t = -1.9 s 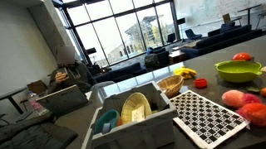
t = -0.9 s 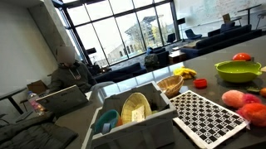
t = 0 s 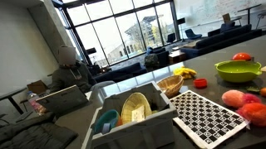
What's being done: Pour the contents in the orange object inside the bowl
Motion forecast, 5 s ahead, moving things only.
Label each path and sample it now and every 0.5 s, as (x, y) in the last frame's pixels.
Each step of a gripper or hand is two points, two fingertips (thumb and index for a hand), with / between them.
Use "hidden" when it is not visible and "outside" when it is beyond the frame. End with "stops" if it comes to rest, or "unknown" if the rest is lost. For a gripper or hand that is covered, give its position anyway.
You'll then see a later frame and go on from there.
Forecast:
hand on the right: outside outside outside outside outside outside outside outside (234, 13)/(232, 16) (217, 20)/(215, 22) (197, 28)/(196, 30)

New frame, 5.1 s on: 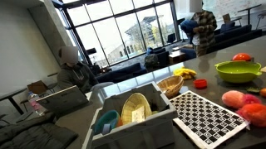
orange measuring cup: hidden hidden hidden hidden hidden (264, 74) (264, 69) (264, 61) (263, 54) (260, 48) (255, 49)
hand on the right: (194, 29)/(193, 31) (182, 31)/(181, 34) (168, 36)/(166, 38) (159, 39)/(157, 41) (153, 42)/(151, 44) (148, 45)/(146, 46) (143, 47)/(141, 49) (142, 48)/(140, 50) stops

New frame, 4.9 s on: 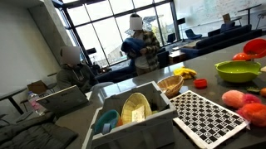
orange measuring cup: (255, 49) (252, 54) (250, 59) (249, 61) (248, 58) (248, 55) (248, 55) (248, 55) (247, 56) (246, 55) (253, 52)
robot gripper: outside outside (263, 62)/(261, 65) (262, 65)/(259, 68) (261, 62)/(259, 65) (261, 57)/(260, 61) (262, 57)/(260, 60) (263, 58)/(261, 61) (261, 58)/(259, 62) (258, 58)/(256, 61) outside

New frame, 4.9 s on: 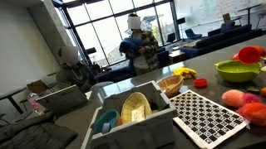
orange measuring cup: (251, 55) (260, 45) hidden hidden hidden hidden hidden hidden hidden hidden hidden
hand on the left: outside outside outside outside outside outside outside (91, 85)/(89, 88) (102, 86)/(100, 89) outside outside
hand on the right: (141, 48)/(138, 50) (141, 47)/(138, 50) (143, 48)/(140, 51) (146, 49)/(143, 51) (149, 50)/(146, 53) (152, 51)/(148, 55) outside (139, 54)/(135, 55) (141, 58)/(138, 59) (144, 59)/(141, 60) (148, 59)/(145, 61)

